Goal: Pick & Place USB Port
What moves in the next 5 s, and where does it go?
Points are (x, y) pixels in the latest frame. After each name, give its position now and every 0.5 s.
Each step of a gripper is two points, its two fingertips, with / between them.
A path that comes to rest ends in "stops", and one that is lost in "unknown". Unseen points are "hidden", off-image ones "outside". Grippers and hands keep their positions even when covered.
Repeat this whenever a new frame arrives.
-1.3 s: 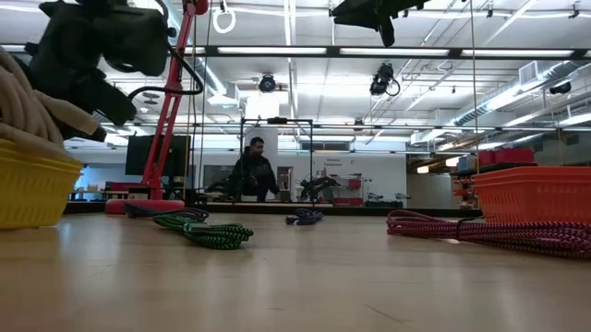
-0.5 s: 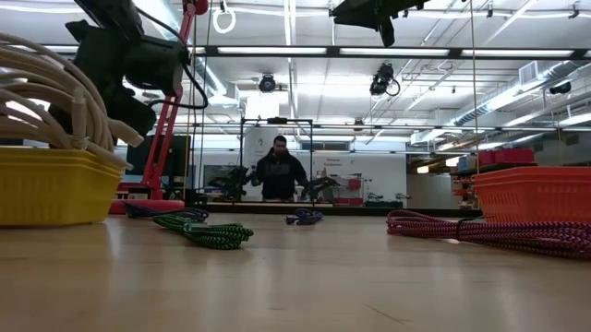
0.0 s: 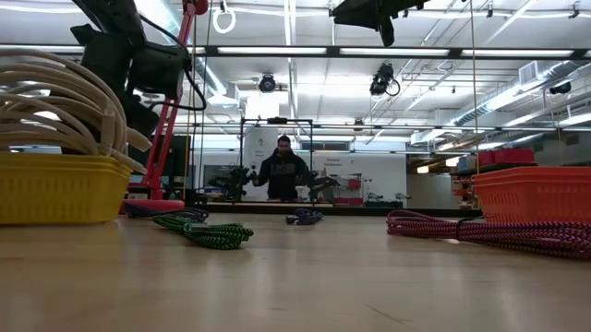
purple braided USB cable: (305, 218) (305, 218) (305, 218) (305, 218) (305, 218) (305, 218) (305, 218) (305, 218) (307, 218) (311, 218) (319, 124)
robot's left gripper: (73, 185)/(73, 185) (76, 187)/(74, 186) (80, 182)/(77, 180) (107, 155)/(104, 153) (127, 145)/(126, 144) (224, 92)/(231, 83) (272, 146)/(282, 138) (291, 200)/(303, 193) (294, 209)/(307, 203) (292, 242)/(295, 241) (326, 129)/(327, 128)
robot's right gripper: (333, 14)/(334, 20) (334, 18)/(335, 24) (334, 18)/(335, 24) (334, 19)/(335, 24) (335, 40)/(337, 45) (322, 71)/(324, 76) (330, 14)/(332, 21) (347, 0)/(347, 6) outside/(347, 6) (348, 4)/(348, 10) (354, 22)/(355, 27)

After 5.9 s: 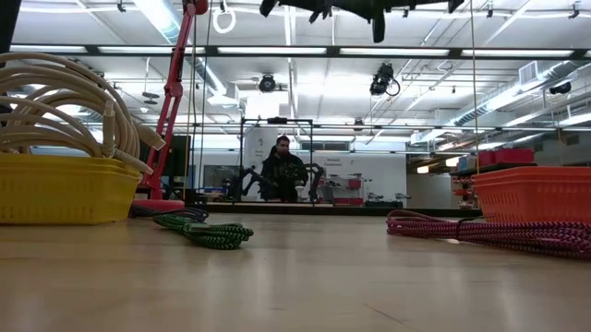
purple braided USB cable: (323, 4) (327, 4) (329, 6) (368, 26) (468, 60) (533, 104) (546, 144) (544, 146) (540, 159) (537, 170) (537, 170)
robot's left gripper: (323, 9)/(324, 8) (326, 4)/(326, 4) (325, 2)/outside (302, 9)/outside (276, 18)/(284, 11) (265, 29)/(272, 22) (267, 27)/(275, 20) (268, 27)/(275, 20) (268, 27)/(275, 20) (237, 51)/(237, 45) (211, 125)/(199, 118)
robot's right gripper: outside/(332, 3) outside outside (346, 21)/(347, 22) (482, 75)/(482, 76) (559, 119)/(559, 119) (574, 153)/(574, 153) (575, 151)/(574, 154) (552, 155)/(551, 158) (430, 84)/(431, 89) (396, 54)/(398, 61)

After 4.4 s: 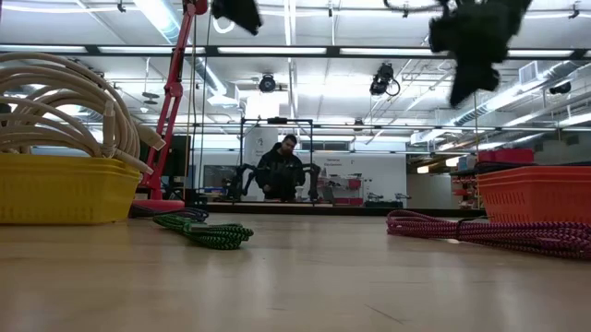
purple braided USB cable: (166, 213) (166, 213) (166, 213) (166, 213) (166, 213) (170, 211) (253, 116) (292, 45) (333, 14) (353, 8) (354, 10)
robot's left gripper: (257, 35)/(262, 27) (226, 106)/(217, 99) (187, 173)/(172, 166) (212, 185)/(198, 184) (195, 214)/(179, 212) (198, 217)/(197, 217) (283, 111)/(283, 111) outside outside outside outside
robot's right gripper: (453, 104)/(454, 109) (395, 53)/(396, 60) (391, 48)/(392, 55) (386, 42)/(388, 49) (383, 38)/(384, 45) (383, 38)/(384, 45) (386, 47)/(388, 53) (378, 38)/(380, 44) (368, 12)/(369, 19) outside/(363, 2) outside/(362, 2)

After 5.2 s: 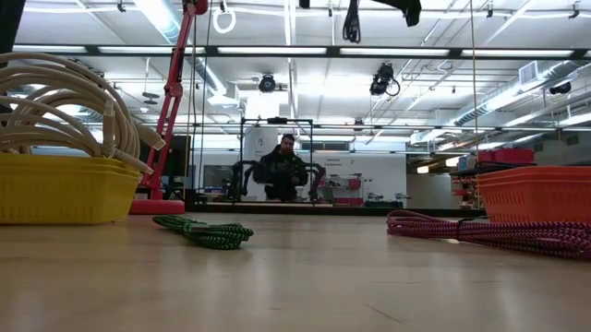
purple braided USB cable: (353, 13) (354, 12) (363, 10) (368, 14) (403, 47) (491, 90) (525, 138) (539, 160) (539, 164) stops
robot's left gripper: outside outside outside outside (345, 7)/outside (338, 24)/(344, 6) (340, 26)/(345, 8) (340, 26)/(346, 8) (340, 27)/(346, 8) (338, 30)/(342, 9) (252, 98)/(237, 80)
robot's right gripper: outside outside outside outside (385, 60)/(386, 61) (487, 96)/(487, 98) (551, 150)/(551, 151) (570, 173)/(570, 176) (562, 164)/(564, 179) (484, 116)/(487, 131) (382, 10)/(384, 33)

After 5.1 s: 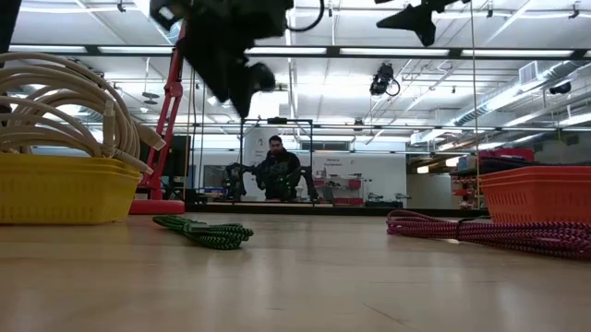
green braided USB cable: (204, 232) (204, 232) (204, 232) (254, 183) (305, 133) (309, 27) (327, 5) (348, 6) (348, 8) (351, 12) (361, 9)
robot's left gripper: (245, 114)/(225, 99) (224, 173)/(191, 171) (207, 209)/(167, 208) (191, 233)/(188, 233) (282, 158)/(282, 158) (312, 19)/(313, 18) outside outside outside outside outside
robot's right gripper: (376, 3)/(377, 25) outside/(369, 17) outside/(361, 7) outside/(361, 5) (363, 2)/(366, 25) (366, 12)/(370, 33) outside/(360, 6) outside/(360, 4) outside outside outside

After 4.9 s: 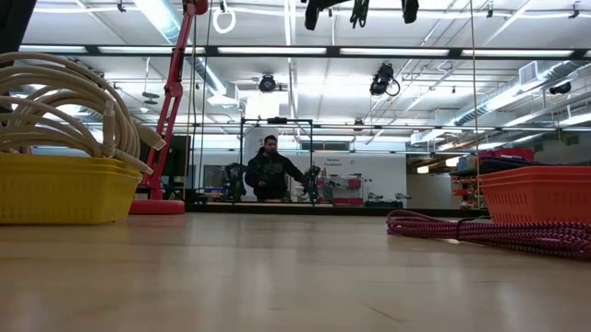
green braided USB cable: (361, 8) (363, 10) (426, 54) (489, 98) (552, 142) (543, 145) (539, 154) (537, 158) stops
robot's left gripper: outside outside (333, 33)/(339, 14) (330, 38)/(335, 21) stops
robot's right gripper: outside outside (413, 65)/(413, 65) (513, 98)/(513, 98) (574, 145)/(574, 145) (548, 153)/(548, 153) (544, 149)/(545, 156) (538, 150)/(538, 156) (549, 154)/(549, 159) (546, 156)/(547, 160) (552, 144)/(553, 155)

